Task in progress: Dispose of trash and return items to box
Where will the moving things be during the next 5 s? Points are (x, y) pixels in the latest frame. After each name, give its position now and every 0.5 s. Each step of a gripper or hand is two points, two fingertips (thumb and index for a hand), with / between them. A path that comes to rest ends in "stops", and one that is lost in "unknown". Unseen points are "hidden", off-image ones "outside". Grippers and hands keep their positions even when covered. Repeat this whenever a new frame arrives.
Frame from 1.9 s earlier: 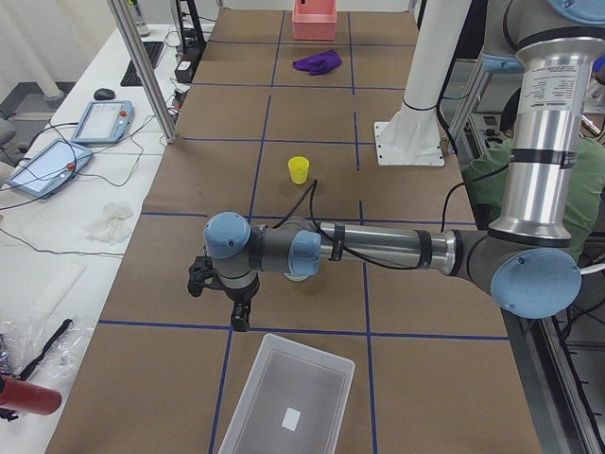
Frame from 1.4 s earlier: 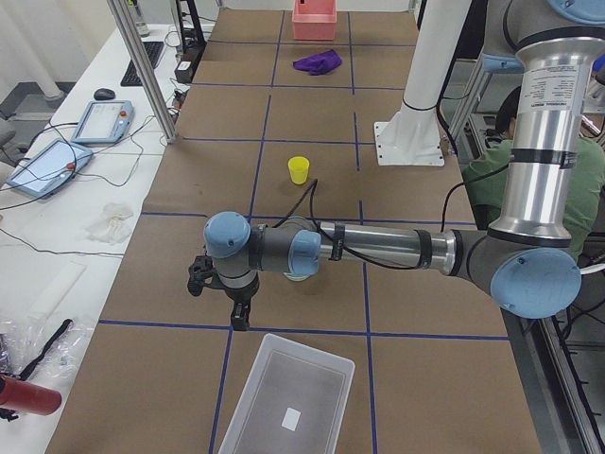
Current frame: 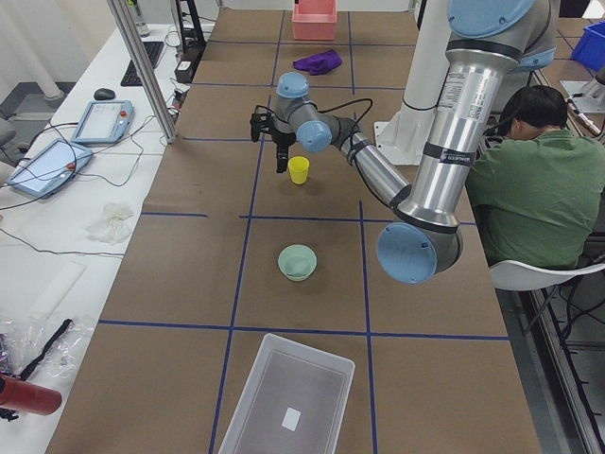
yellow cup: (299, 170) (299, 170) (299, 170) (299, 170) (291, 160) (283, 150) (274, 143) (260, 147) (247, 164) (233, 190) (222, 219)
person's left hand: outside outside outside outside outside outside (497, 143)/(492, 142) (494, 143)/(494, 138) outside outside (482, 144)/(478, 140)
robot's left gripper: (277, 173)/(278, 151) (296, 178)/(294, 159) (302, 184)/(300, 166) (302, 186)/(301, 172) (302, 172)/(301, 172) (289, 156)/(289, 156) (275, 150)/(275, 150) (253, 157)/(253, 157) (234, 184)/(234, 184) (223, 204)/(223, 203) (215, 223)/(215, 222)
robot's right gripper: (297, 6)/outside (296, 6)/outside (295, 5)/outside (294, 5)/outside (294, 4)/outside (293, 6)/(295, 0) (294, 21)/(296, 15) (307, 38)/(308, 31) (318, 57)/(318, 48) (324, 66)/(322, 57) (325, 68)/(324, 64)

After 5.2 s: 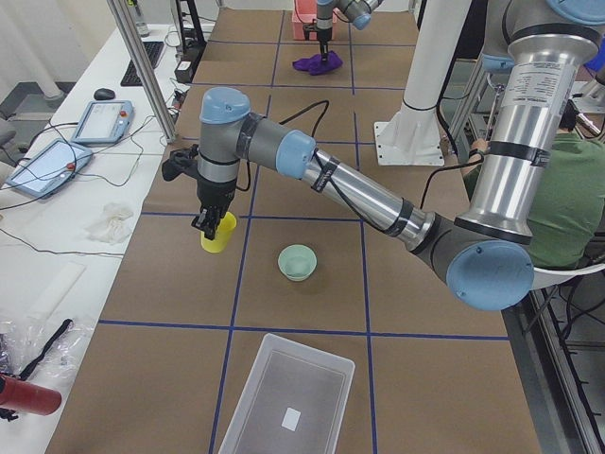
yellow cup: (218, 232) (235, 274) (252, 316) (269, 358) hidden hidden hidden (298, 372) stops
purple cloth: (319, 62) (315, 47) (312, 32) (308, 17) (306, 7) (305, 3) stops
person's left hand: (482, 144)/(478, 140) (483, 141)/(480, 137) (485, 138)/(481, 134) (486, 135)/(482, 131) (485, 133)/(481, 127) (486, 135)/(482, 130) (489, 141)/(483, 137) (491, 146)/(484, 143) stops
robot's left gripper: (209, 238)/(210, 237) (202, 282)/(202, 281) (214, 331)/(215, 330) (263, 371)/(263, 369) (290, 389)/(290, 387) (298, 385)/(298, 384) (298, 385)/(300, 374) (283, 390)/(290, 365) (252, 337)/(265, 305) (242, 286)/(255, 255) (255, 276)/(265, 247)
robot's right gripper: (324, 66)/(324, 65) (317, 47)/(317, 46) (315, 23)/(315, 23) (310, 1)/(310, 0) outside outside outside outside outside stops

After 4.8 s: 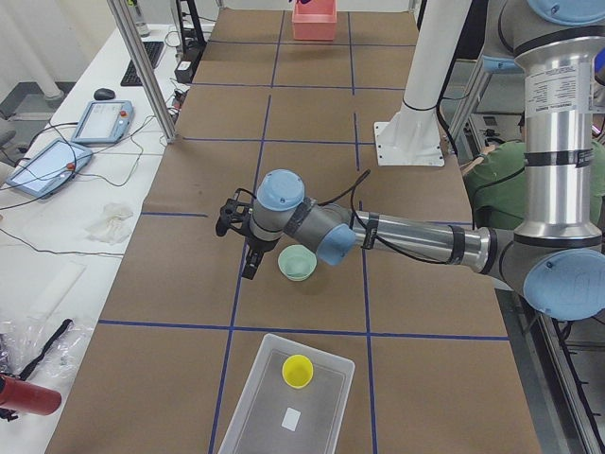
pale green bowl: (297, 262) (297, 262) (297, 262) (297, 262) (297, 262) hidden hidden hidden hidden (256, 268) (247, 310)
purple cloth: (303, 0) (309, 5) (311, 13) (313, 21) stops
robot's left gripper: (249, 274)/(259, 245) (264, 278)/(273, 251) (276, 282)/(283, 256) (287, 288)/(292, 264) (290, 286)/(293, 275) (293, 273)/(293, 272) (305, 248)/(306, 247) (302, 248)/(302, 248) (280, 264)/(280, 263) (251, 278)/(251, 277) (246, 344)/(246, 343)
robot's right gripper: outside outside outside outside outside outside outside (309, 6)/outside (307, 11)/(306, 4) (306, 10)/(305, 4) (306, 7)/(306, 1)

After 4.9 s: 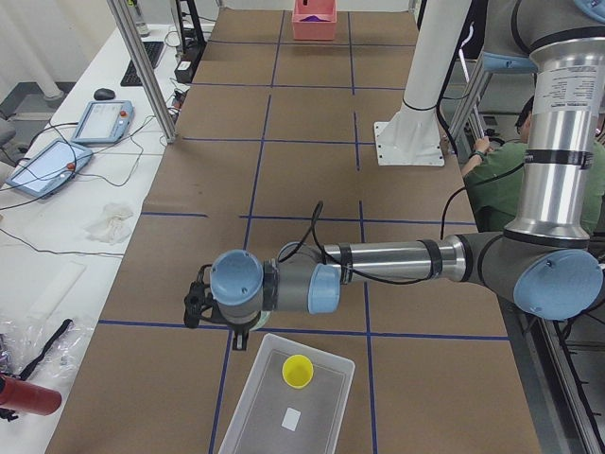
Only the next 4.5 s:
pale green bowl: (247, 310) hidden hidden hidden hidden (281, 449) stops
robot's left gripper: (244, 330)/(245, 329) (258, 410)/(258, 409) outside outside outside/(244, 407) (217, 383)/(225, 340) (226, 318)/(237, 284) (247, 307)/(258, 275) (261, 324)/(270, 291) (266, 330)/(273, 296)

